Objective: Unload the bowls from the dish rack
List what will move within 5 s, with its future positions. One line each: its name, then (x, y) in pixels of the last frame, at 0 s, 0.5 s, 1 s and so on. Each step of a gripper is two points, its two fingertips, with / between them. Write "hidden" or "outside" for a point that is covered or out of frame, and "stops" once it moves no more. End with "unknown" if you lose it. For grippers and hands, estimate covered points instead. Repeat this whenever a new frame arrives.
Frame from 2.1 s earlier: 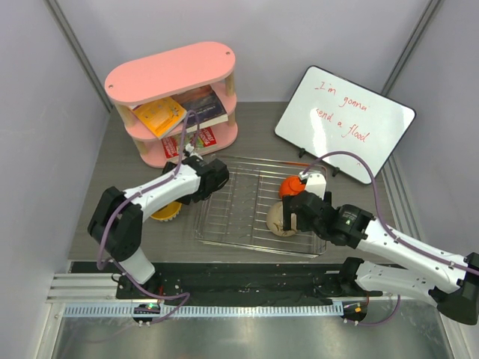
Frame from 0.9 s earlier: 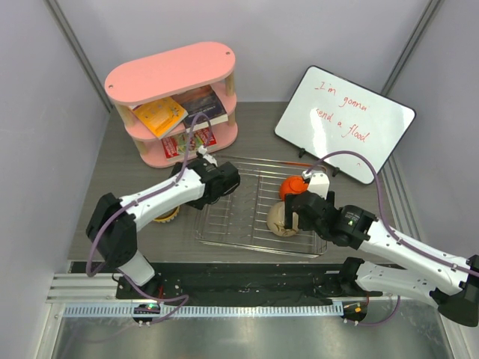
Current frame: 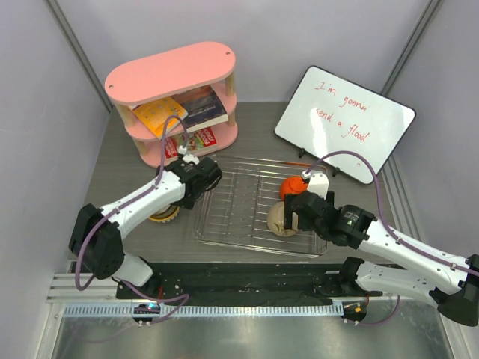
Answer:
beige bowl: (284, 219) (284, 219) (284, 219) (284, 219) (284, 219) (284, 219) (287, 217) (292, 215) stops
orange bowl: (295, 191) (295, 191) (295, 191) (295, 191) (295, 191) (295, 190) (298, 189) (303, 187) stops
wire dish rack: (263, 205) (263, 205) (263, 205) (263, 205) (263, 205) (264, 205) (266, 203) (271, 201) stops
robot's left gripper: (151, 196)/(175, 203) (148, 201)/(172, 206) (155, 196)/(181, 196) (219, 190)/(244, 197) (267, 206)/(290, 214) (271, 212)/(295, 219) (269, 216)/(292, 220) (277, 212)/(298, 216) (280, 208)/(302, 211) (271, 209)/(296, 212) (274, 211)/(299, 213)
robot's right gripper: (287, 216)/(315, 214) (287, 216)/(315, 214) (286, 216)/(314, 214) (281, 205)/(308, 204) (299, 202)/(325, 205) (307, 208)/(332, 213) (305, 213)/(330, 217) (298, 219)/(324, 222) (297, 219)/(323, 222) (296, 206)/(323, 209) (298, 201)/(327, 205)

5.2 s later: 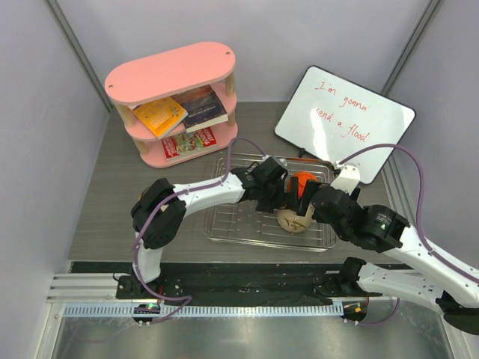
beige bowl: (294, 215) (298, 217) (304, 219) (308, 220) (312, 222) (315, 222) (313, 222) (304, 223) (299, 217) (293, 211) (285, 203)
orange bowl: (303, 187) (303, 187) (304, 188) (307, 188) (310, 188) (313, 188) (314, 188) (311, 188) stops
robot's left gripper: (275, 212)/(300, 212) (279, 214)/(305, 211) (288, 216)/(312, 212) (293, 217)/(317, 212) (298, 221)/(319, 216) (302, 218)/(316, 213) (300, 218)/(315, 214) (291, 216)/(306, 214) (286, 210)/(302, 209) (281, 204)/(298, 204) (271, 196)/(288, 196)
robot's right gripper: (300, 201)/(329, 205) (300, 201)/(329, 205) (300, 203)/(329, 207) (300, 206)/(329, 210) (300, 206)/(329, 210) (302, 207)/(331, 211) (303, 207)/(331, 211) (303, 207)/(332, 211) (303, 207)/(332, 211) (305, 206)/(334, 211) (308, 206)/(337, 211)

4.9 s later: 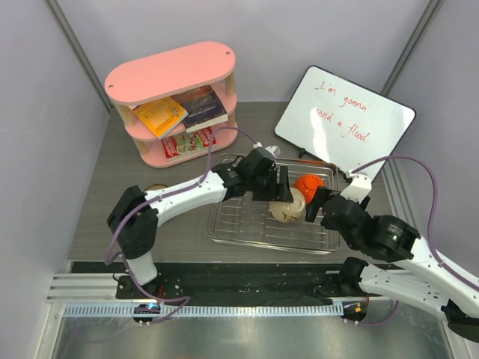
beige bowl: (287, 205) (275, 196) (269, 197) (257, 197) (241, 197) (230, 200) (215, 198) (195, 186) (175, 172) (167, 173) (162, 175)
robot's left gripper: (274, 199)/(292, 199) (259, 187)/(277, 187) (255, 192)/(274, 192) (243, 192)/(262, 193) (226, 193)/(246, 194) (216, 196)/(236, 196) (202, 194)/(223, 195) (168, 187)/(191, 187) (152, 179)/(173, 179) (153, 183)/(171, 183) (149, 183)/(167, 183)
robot's right gripper: (308, 206)/(337, 211) (308, 206)/(336, 212) (307, 207)/(336, 213) (304, 208)/(333, 213) (302, 209)/(331, 214) (301, 210)/(329, 215) (300, 210)/(328, 214) stops

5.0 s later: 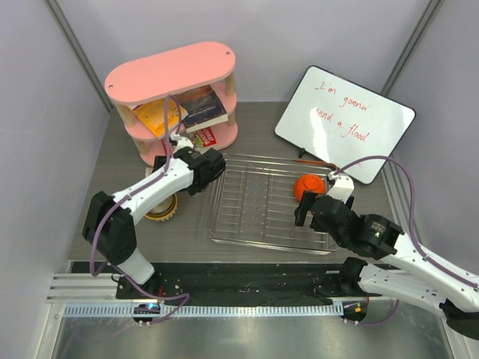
beige bowl: (162, 174) (164, 179) (165, 181) (165, 182) (165, 184) (164, 187) (163, 190) (161, 192) (160, 192) (155, 194) (154, 195)
robot's left gripper: (148, 183)/(166, 183) (151, 186)/(168, 187) (151, 187)/(169, 189) (153, 188)/(170, 189) (153, 190)/(170, 190) (153, 191)/(170, 192) (155, 191)/(172, 193) (154, 192)/(171, 193) (153, 193)/(173, 192) (154, 194)/(176, 192) (159, 185)/(185, 182)

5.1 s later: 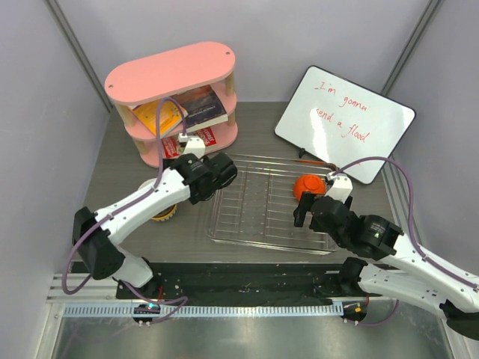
robot's left gripper: (164, 185)/(191, 183) (242, 186)/(267, 194) (287, 179)/(309, 185) (290, 185)/(311, 189) (290, 186)/(310, 188) (295, 183)/(315, 183) (291, 188)/(312, 188) (294, 188)/(315, 187) (295, 190)/(316, 186) (297, 190)/(318, 186) (302, 191)/(319, 186)
robot's right gripper: (296, 212)/(324, 214) (300, 206)/(328, 209) (304, 205)/(332, 208) (308, 206)/(336, 209) stops

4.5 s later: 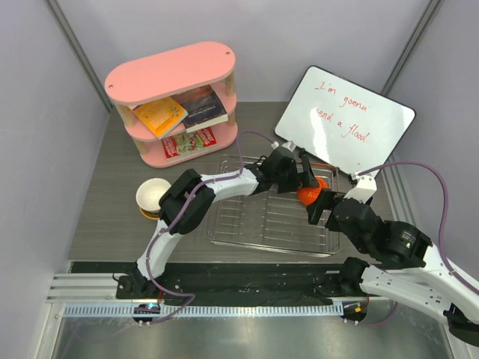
orange bowl: (313, 191) (315, 193) (313, 193) (309, 194) (298, 195) (289, 195) (279, 194) (267, 195) (260, 197) (255, 197) (240, 194)
robot's left gripper: (297, 191)/(318, 186) (302, 191)/(319, 186) (302, 192)/(317, 187) (296, 191)/(312, 188) (285, 190)/(302, 190) (283, 184)/(300, 185) (267, 186)/(285, 188) (254, 188)/(272, 190) (247, 189)/(265, 191) (244, 189)/(263, 192) (226, 187)/(246, 189)

